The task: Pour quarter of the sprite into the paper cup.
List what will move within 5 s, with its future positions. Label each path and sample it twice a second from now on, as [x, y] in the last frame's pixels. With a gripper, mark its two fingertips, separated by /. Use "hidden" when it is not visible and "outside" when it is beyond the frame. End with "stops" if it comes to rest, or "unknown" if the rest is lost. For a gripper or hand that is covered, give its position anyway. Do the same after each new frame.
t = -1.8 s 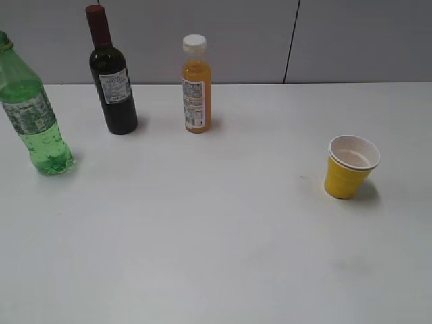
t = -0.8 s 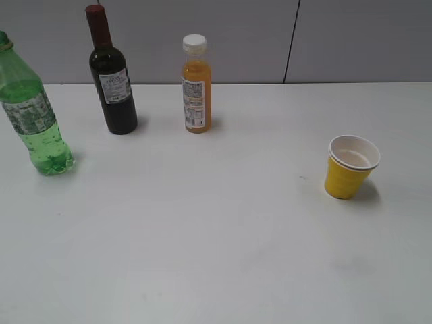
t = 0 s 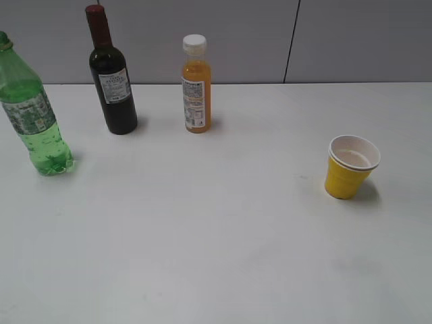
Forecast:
robot's right gripper: outside outside [422, 153]/outside [382, 162]/[427, 155] [364, 169]/[405, 163] [368, 182]/[410, 177] [365, 186]/[407, 180] [350, 196]/[393, 190] [338, 193]/[379, 189] [333, 188]/[374, 186] [327, 183]/[366, 183]

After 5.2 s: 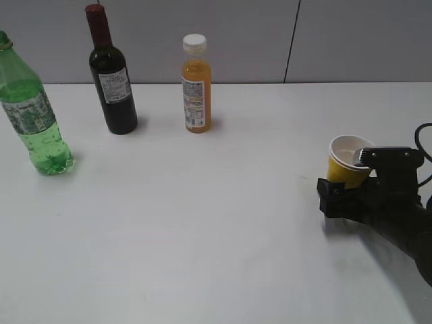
yellow paper cup: [352, 167] [350, 166] [332, 170] [300, 179] [269, 187] [248, 193] [227, 199] [219, 198] [219, 195] stops
robot's right gripper: [325, 184]/[363, 184] [320, 178]/[357, 177] [324, 174]/[350, 173] [319, 188]/[344, 185] [235, 209]/[247, 185] [203, 223]/[208, 196] [203, 220]/[208, 195] [199, 226]/[207, 193] [221, 224]/[230, 192] [256, 214]/[268, 184] [304, 151]/[331, 136]

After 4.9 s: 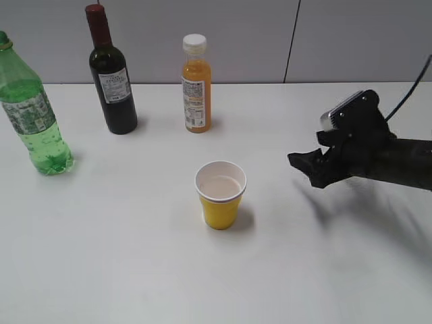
robot's right gripper: [293, 157]/[318, 139] [343, 131]/[378, 120] [392, 135]/outside outside outside outside outside outside stops

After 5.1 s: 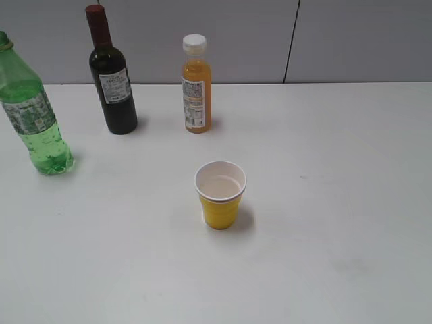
robot's left gripper: outside outside outside outside outside/[0, 96] outside/[30, 116] [2, 122]/[43, 124] [15, 114]/[54, 115] [28, 110]/[64, 111] [30, 110]/[67, 110] [31, 106]/[65, 106]

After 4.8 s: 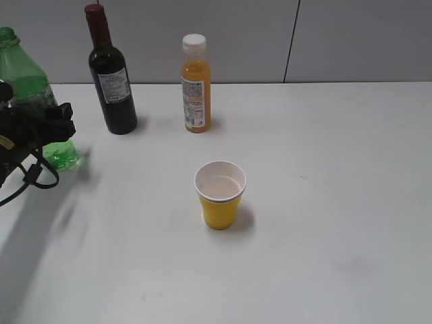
green Sprite bottle: [35, 105] [37, 102] [38, 98] [50, 102] [69, 116] [82, 127] [93, 134] [106, 144] [112, 149] [116, 152] [120, 155]
robot's left gripper: [29, 106]/[65, 106] [34, 106]/[61, 105] [16, 99]/[47, 100] [31, 103]/[66, 111] [53, 118]/[85, 135] [59, 116]/[85, 140] [77, 115]/[101, 139] [88, 130]/[107, 154] [101, 139]/[117, 164] [102, 137]/[117, 162] [108, 135]/[119, 161]

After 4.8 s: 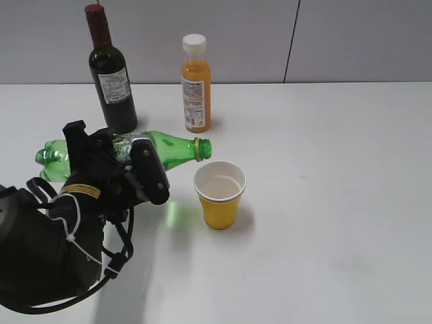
green Sprite bottle: [119, 155] [120, 155] [120, 156] [120, 157] [119, 157] [116, 156] [108, 147] [95, 135] [55, 111] [26, 110] [35, 107]
robot's left gripper: [107, 135]/[119, 161] [110, 134]/[119, 161] [112, 134]/[119, 161] [112, 134]/[118, 160] [111, 133]/[116, 160] [109, 134]/[115, 160] [117, 132]/[140, 154] [79, 131]/[110, 141] [44, 113]/[75, 115] [22, 109]/[51, 108] [35, 108]/[62, 108]

